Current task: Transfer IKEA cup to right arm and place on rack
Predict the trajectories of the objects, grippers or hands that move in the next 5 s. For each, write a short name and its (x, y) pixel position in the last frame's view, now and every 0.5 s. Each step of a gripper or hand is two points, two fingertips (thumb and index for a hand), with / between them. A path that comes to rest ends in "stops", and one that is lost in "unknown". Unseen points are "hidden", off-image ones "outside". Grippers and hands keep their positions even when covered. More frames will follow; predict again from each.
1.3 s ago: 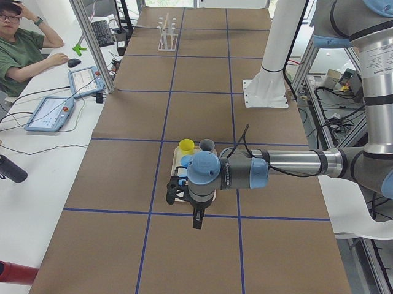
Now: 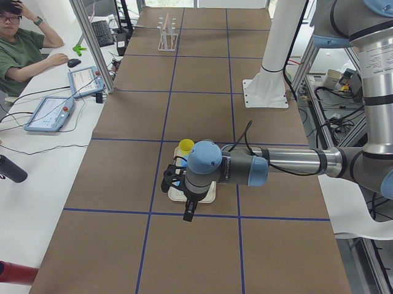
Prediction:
hand on the left: (17, 16)/(12, 2) (16, 19)/(10, 6) (14, 22)/(9, 9) (12, 24)/(7, 13) (19, 38)/(13, 32) (26, 52)/(20, 53) (30, 61)/(25, 66) (30, 61)/(25, 66) (30, 61)/(25, 66) (31, 61)/(26, 67) (34, 62)/(29, 70)
hand on the right: (64, 55)/(68, 58) (64, 55)/(68, 58) (64, 55)/(68, 58) (64, 55)/(68, 58) (64, 55)/(68, 58) (64, 55)/(68, 58) (63, 54)/(67, 58) (62, 54)/(66, 58) (61, 53)/(65, 57) (58, 53)/(61, 58) (49, 55)/(53, 60)
robot's left gripper: (180, 211)/(189, 190) (168, 204)/(179, 184) (166, 202)/(177, 183) (172, 197)/(178, 177) (176, 196)/(180, 177) (176, 198)/(180, 180) (174, 197)/(178, 185) (176, 194)/(179, 182) (178, 194)/(181, 185) (180, 191)/(182, 186) (181, 189)/(181, 188)
robot's right gripper: outside outside outside (190, 16)/(188, 11) (192, 25)/(190, 20) stops

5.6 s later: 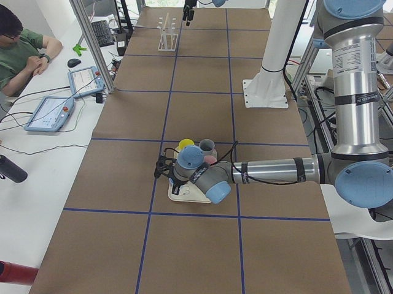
light blue cup: (177, 181) (157, 166) (153, 123) hidden hidden hidden hidden hidden hidden (184, 39) (184, 38)
robot's left gripper: (174, 186)/(174, 185) (154, 172)/(154, 171) (150, 132)/(150, 131) (160, 94)/(160, 94) (170, 70)/(170, 70) (181, 52)/(181, 52) (187, 46)/(187, 46) stops
robot's right gripper: (188, 27)/(184, 22) (183, 28)/(179, 24) (175, 33)/(169, 28) (177, 40)/(168, 34) (185, 47)/(173, 42) (191, 50)/(178, 45) (194, 52)/(181, 47) (196, 50)/(183, 45) (197, 48)/(184, 43) (197, 46)/(184, 41) (197, 46)/(184, 40)

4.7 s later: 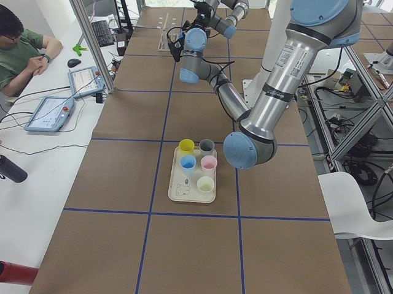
light blue cup: (184, 39) (184, 38) (184, 38) (184, 38) (184, 37) (184, 37) (184, 37) (183, 37) (181, 35) (171, 31) (164, 25)
robot's left gripper: (189, 48)/(189, 48) (189, 48)/(189, 48) (189, 47)/(189, 47) (189, 47)/(189, 46) (189, 46)/(189, 46) (189, 47)/(189, 47) (189, 47)/(189, 47) (191, 50)/(188, 43) (191, 57)/(186, 39) (180, 79)/(177, 61) (173, 108)/(173, 91)
robot's right gripper: (197, 46)/(184, 40) (197, 46)/(184, 40) (197, 46)/(184, 39) (197, 46)/(184, 39) (197, 46)/(183, 39) (195, 46)/(184, 40) (194, 47)/(184, 41) (193, 47)/(183, 41) (190, 46)/(180, 41) (180, 39)/(171, 33) (171, 33)/(163, 25)

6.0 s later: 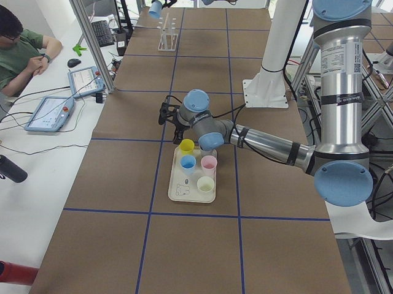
light blue cup: (155, 9) (155, 8) (154, 8) (154, 7) (154, 10) (155, 14) (156, 16) (158, 18) (159, 20) (160, 22) (160, 24)
robot's right gripper: (162, 10)/(153, 5) (158, 3)/(150, 0) (157, 1)/(149, 1) (157, 3)/(150, 4) (157, 7)/(150, 9) (159, 10)/(152, 12) (161, 12)/(154, 13) (162, 13)/(155, 14) (162, 14)/(155, 16) (163, 17)/(156, 19) (164, 18)/(157, 20)

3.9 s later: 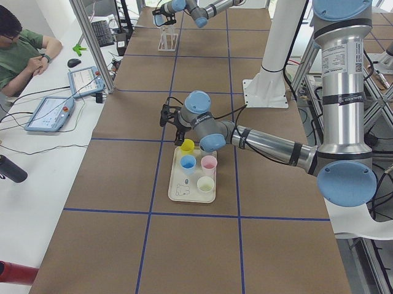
robot's left gripper: (176, 142)/(179, 124) (176, 142)/(179, 125) (176, 142)/(179, 125) (176, 142)/(179, 124) (176, 142)/(179, 124) (178, 142)/(182, 125) (182, 149)/(186, 131) (187, 171)/(192, 154) (190, 194)/(195, 177) (194, 204)/(199, 186) (199, 203)/(204, 185)
robot's right gripper: (162, 14)/(155, 15) (163, 16)/(156, 18) (164, 18)/(157, 20) (166, 17)/(156, 20) (164, 17)/(154, 19) (166, 17)/(155, 14) (173, 25)/(162, 17) (178, 32)/(168, 23) (184, 42)/(175, 33) (187, 44)/(178, 36) (188, 45)/(179, 37)

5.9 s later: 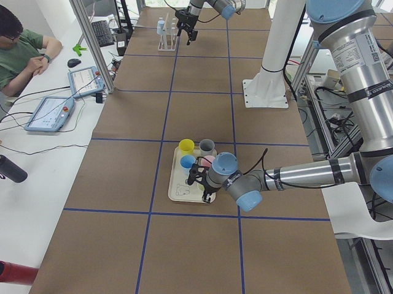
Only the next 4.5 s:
robot's left gripper: (204, 198)/(206, 189) (205, 194)/(205, 193) (201, 192)/(201, 192) (184, 178)/(184, 178) (172, 137)/(172, 137) (171, 93)/(171, 93) (176, 71)/(176, 71) (181, 60)/(180, 59) (183, 57)/(183, 56) (185, 57)/(185, 56)
robot's right gripper: (188, 46)/(180, 38) (189, 46)/(180, 38) (189, 47)/(180, 39) (189, 49)/(180, 42) (185, 57)/(175, 50) (187, 63)/(175, 57) (189, 64)/(177, 58) (195, 62)/(182, 57) stops

